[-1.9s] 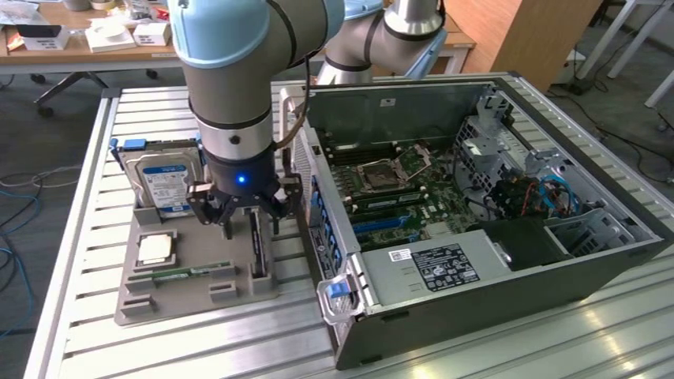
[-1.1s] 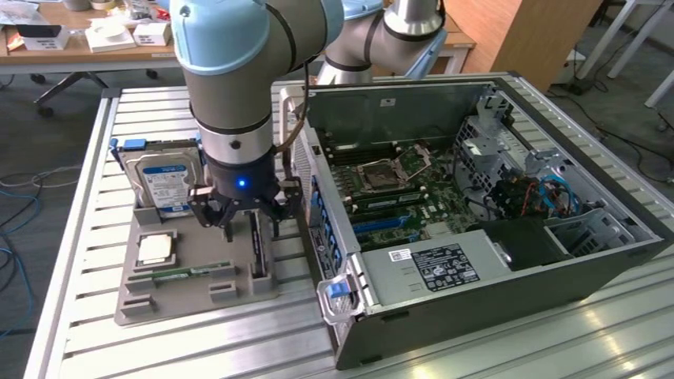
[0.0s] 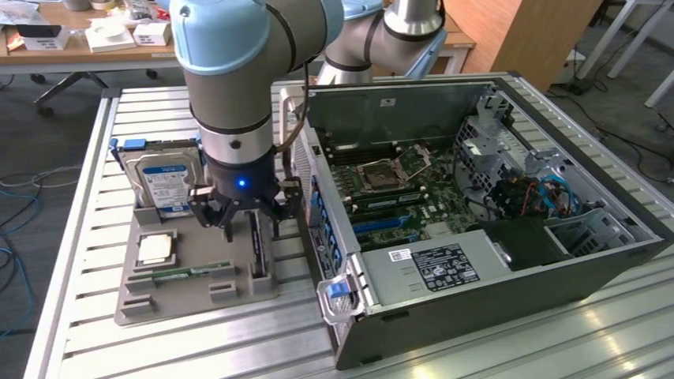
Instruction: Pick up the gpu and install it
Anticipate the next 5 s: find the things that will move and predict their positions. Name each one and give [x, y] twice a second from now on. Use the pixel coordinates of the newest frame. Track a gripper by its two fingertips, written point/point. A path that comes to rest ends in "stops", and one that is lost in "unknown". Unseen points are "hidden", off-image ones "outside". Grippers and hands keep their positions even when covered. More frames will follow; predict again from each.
black two-finger gripper: [230, 241]/[276, 236] [229, 239]/[276, 234] [229, 238]/[276, 233] [229, 238]/[276, 233] [231, 238]/[274, 233] [234, 238]/[272, 234] [237, 238]/[270, 235] [238, 238]/[271, 235] [239, 238]/[272, 235] stops

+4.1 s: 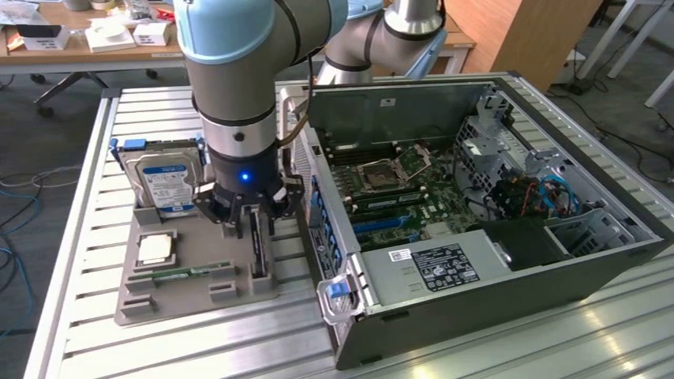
black graphics card: [255, 235] [255, 235] [256, 235] [257, 235] [257, 235] [257, 235] [257, 234] [257, 233] [257, 228] [257, 222] [255, 212]
black two-finger gripper: [239, 238]/[272, 235] [242, 238]/[270, 235] [245, 238]/[267, 235] [247, 238]/[265, 236] [249, 238]/[264, 236] [249, 238]/[264, 236] [249, 237]/[264, 235] [249, 236]/[264, 234] [248, 231]/[264, 229] [247, 225]/[264, 223] [246, 215]/[263, 213]

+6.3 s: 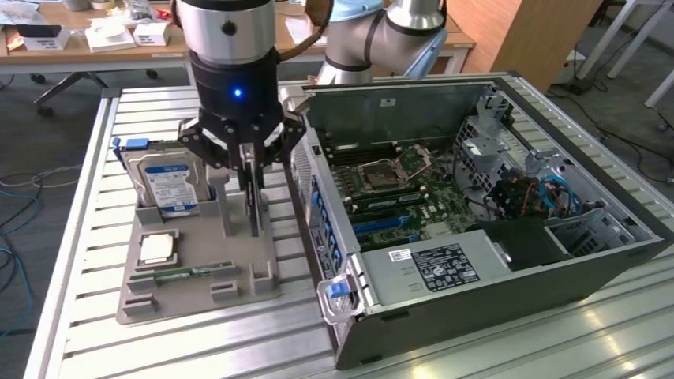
black graphics card: [253, 188] [252, 176] [251, 167] [250, 157] [249, 146] [248, 137] [247, 129] [248, 125] [248, 125] [258, 124] [270, 123]
black two-finger gripper: [243, 191]/[261, 188] [241, 177]/[260, 175] [240, 168]/[259, 166] [239, 158]/[259, 156] [238, 148]/[259, 146] [237, 138]/[258, 136] [236, 130]/[257, 128] [236, 126]/[257, 124] [237, 126]/[258, 124] [246, 125]/[267, 123] [257, 124]/[278, 122]

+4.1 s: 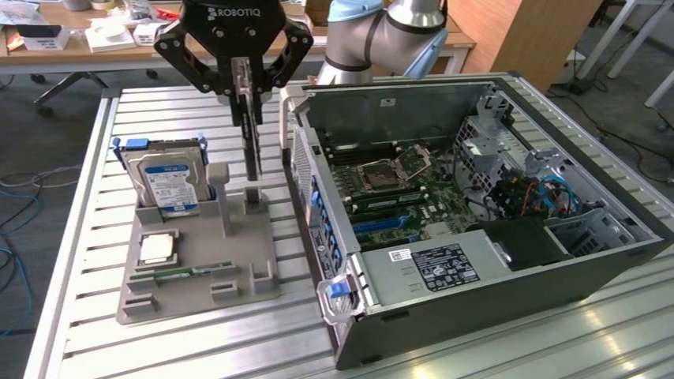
black graphics card: [249, 125] [260, 124] [272, 123] [284, 122] [301, 120] [317, 119] [337, 117] [357, 116] [375, 114] [394, 113] [409, 112]
black two-finger gripper: [237, 126]/[258, 124] [248, 125]/[269, 123] [260, 124]/[281, 122] [272, 123]/[293, 121] [289, 121]/[310, 119] [306, 119]/[326, 117] [327, 117]/[347, 115] [347, 116]/[366, 113] [366, 114]/[385, 112] [384, 113]/[403, 111] [398, 112]/[417, 109]

